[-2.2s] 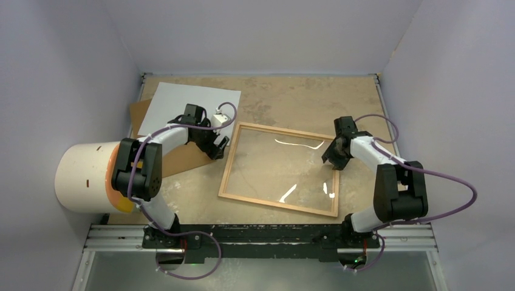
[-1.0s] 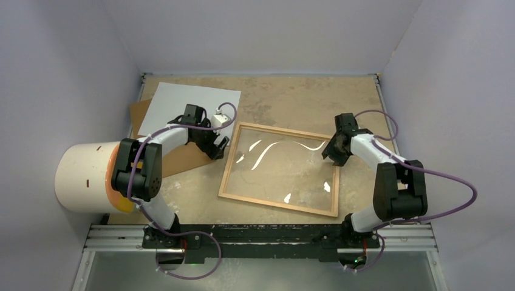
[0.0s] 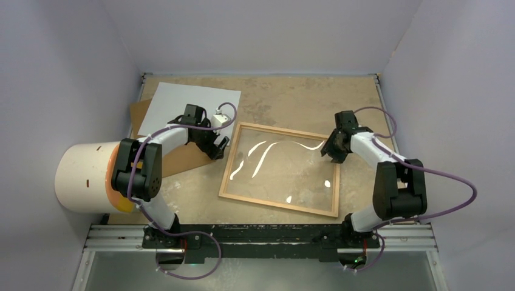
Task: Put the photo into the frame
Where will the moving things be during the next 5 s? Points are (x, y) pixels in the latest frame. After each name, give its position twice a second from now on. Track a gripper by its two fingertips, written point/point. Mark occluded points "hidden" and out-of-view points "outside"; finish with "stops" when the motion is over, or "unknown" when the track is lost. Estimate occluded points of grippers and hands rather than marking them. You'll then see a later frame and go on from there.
robot's left gripper: (210, 144)/(223, 157) (210, 144)/(223, 157) (210, 144)/(223, 157) (210, 144)/(223, 158) (210, 146)/(223, 159) (210, 147)/(223, 161) (218, 149)/(230, 163) (182, 104)/(201, 114) (170, 112)/(189, 121) stops
robot's right gripper: (324, 155)/(332, 160) (325, 162)/(332, 166) (324, 153)/(332, 158) (325, 174)/(334, 178) (323, 170)/(331, 175) (305, 159)/(313, 163) (288, 124)/(299, 129) (250, 109)/(261, 114) (236, 118)/(248, 123) (217, 129)/(229, 134) (217, 144)/(229, 148)

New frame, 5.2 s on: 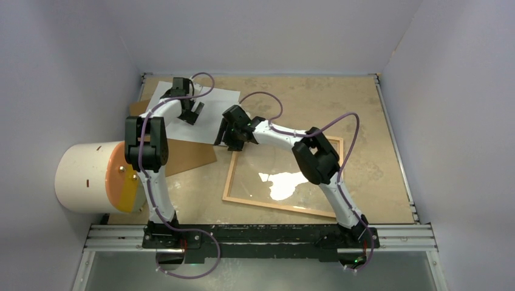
white photo sheet: (192, 113) (192, 113) (192, 113) (192, 113) (192, 113) (192, 113) (192, 113) (192, 113) (192, 115) (212, 117) (247, 141)
robot's left gripper: (170, 112)/(190, 122) (170, 112)/(190, 122) (171, 112)/(190, 122) (171, 112)/(190, 122) (171, 112)/(190, 122) (171, 112)/(190, 122) (171, 112)/(190, 122) (171, 112)/(190, 122) (171, 113)/(190, 124) (169, 98)/(190, 109) (176, 123)/(195, 135)
robot's right gripper: (217, 144)/(229, 148) (215, 139)/(224, 144) (222, 137)/(228, 143) (221, 134)/(227, 141) (221, 136)/(230, 144) (223, 138)/(232, 146) (224, 138)/(230, 144) (225, 140)/(227, 143) (229, 142)/(229, 142) (244, 129)/(244, 129) (308, 162)/(308, 162)

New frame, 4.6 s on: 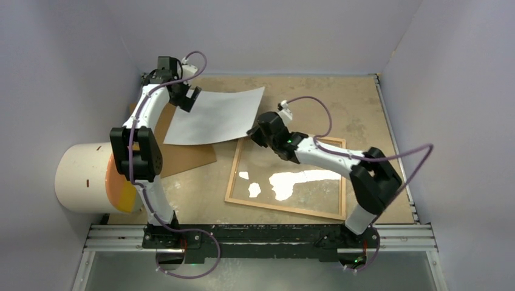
white photo sheet: (216, 117) (252, 145) (278, 166) (285, 173) (287, 173) (287, 171) (285, 167) (288, 166) (289, 169) stops
robot's left gripper: (169, 98)/(189, 109) (179, 125)/(197, 137) (190, 128)/(207, 141) (194, 131)/(210, 145) (194, 130)/(210, 144) (204, 128)/(219, 142) (220, 133)/(233, 149) (222, 130)/(236, 145) (222, 129)/(236, 144) (221, 128)/(235, 144) (199, 121)/(215, 134)
robot's right gripper: (249, 131)/(249, 131) (312, 166)/(312, 166) (325, 190)/(325, 190) (337, 189)/(337, 189) (338, 190)/(338, 190) (341, 189)/(341, 189) (335, 182)/(335, 182) (339, 185)/(339, 185) (333, 188)/(333, 188) (323, 181)/(338, 201) (302, 167)/(321, 183)

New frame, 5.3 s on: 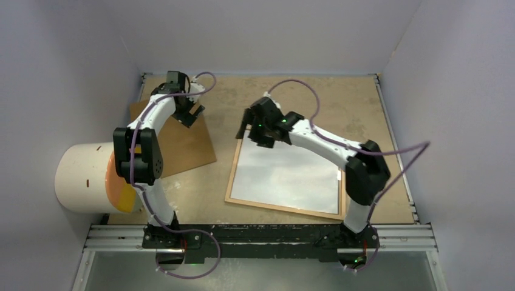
brown backing board: (171, 133) (171, 133) (171, 133) (171, 133) (171, 134) (170, 134) (170, 134) (176, 130) (212, 110) (225, 111) (228, 105)
robot's left gripper: (170, 111)/(188, 125) (141, 103)/(158, 118) (138, 106)/(151, 123) (140, 113)/(154, 130) (141, 114)/(156, 131) (143, 116)/(157, 132) (144, 116)/(158, 132) (159, 106)/(177, 120) (186, 89)/(202, 106) (202, 118)/(208, 143) (210, 131)/(213, 159)
robot's right gripper: (238, 137)/(257, 144) (208, 148)/(219, 149) (198, 154)/(210, 155) (211, 145)/(224, 147) (202, 142)/(211, 147) (202, 142)/(207, 147) (202, 146)/(202, 147) (203, 140)/(203, 140) (238, 118)/(238, 118) (250, 118)/(250, 118) (246, 113)/(246, 113)

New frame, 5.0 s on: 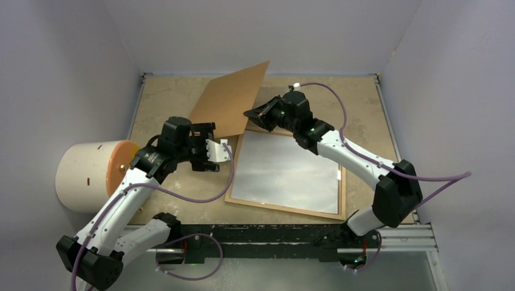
wooden picture frame: (290, 171) (290, 171) (290, 171) (290, 171) (290, 171) (290, 171) (290, 171) (290, 171) (290, 171) (285, 167) (274, 156)
white photo sheet: (289, 171) (289, 171) (289, 171) (289, 171) (289, 171) (289, 171) (289, 171) (289, 171) (289, 171) (284, 167) (273, 156)
brown backing board: (228, 104) (223, 105) (226, 112) (229, 114) (231, 116) (240, 107) (254, 85) (280, 63) (297, 82) (295, 92) (295, 103)
robot's left gripper: (210, 130)/(213, 158) (205, 121)/(206, 124) (207, 118)/(207, 120) (211, 115)/(211, 116) (210, 121)/(210, 123) (208, 103)/(210, 120) (196, 68)/(211, 97) (226, 145)/(233, 165) (233, 161)/(241, 168) (234, 155)/(239, 159) (230, 126)/(232, 130)
robot's right gripper: (246, 113)/(246, 113) (243, 113)/(243, 113) (262, 92)/(280, 92) (266, 131)/(275, 104) (264, 132)/(268, 107) (261, 119)/(261, 119) (264, 87)/(264, 87) (293, 51)/(293, 51) (309, 70)/(309, 70) (306, 81)/(306, 81) (306, 89)/(306, 89)

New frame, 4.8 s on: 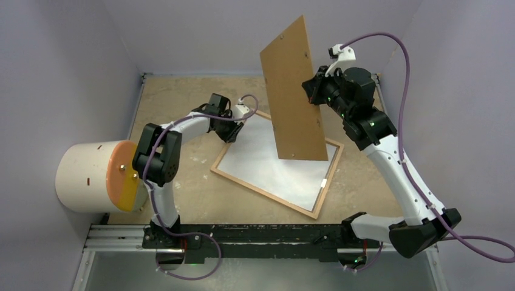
wooden picture frame: (280, 162) (267, 150) (266, 146) (267, 146) (267, 145) (267, 145) (271, 143) (271, 143) (266, 148) (260, 152) (253, 157)
white photo sheet: (279, 162) (267, 150) (266, 146) (267, 145) (267, 145) (267, 145) (271, 143) (271, 142) (266, 147) (260, 151) (253, 156)
brown backing board: (294, 96) (296, 111) (309, 114) (329, 91) (345, 79) (335, 98) (333, 99) (332, 99) (325, 104) (305, 114) (282, 125)
robot's left gripper: (231, 136)/(235, 140) (232, 113)/(233, 117) (241, 85)/(242, 103) (218, 103)/(232, 119) (208, 137)/(222, 149) (199, 139)/(216, 148) (214, 142)/(230, 145) (217, 141)/(231, 144) (216, 138)/(226, 142) (201, 131)/(212, 138) (185, 109)/(201, 117)
robot's right gripper: (304, 82)/(304, 82) (307, 95)/(307, 95) (321, 97)/(321, 97) (336, 75)/(336, 75) (347, 66)/(347, 66) (335, 81)/(335, 81) (332, 85)/(332, 85) (331, 86)/(331, 86) (330, 87)/(330, 87) (319, 100)/(319, 100) (307, 100)/(307, 100)

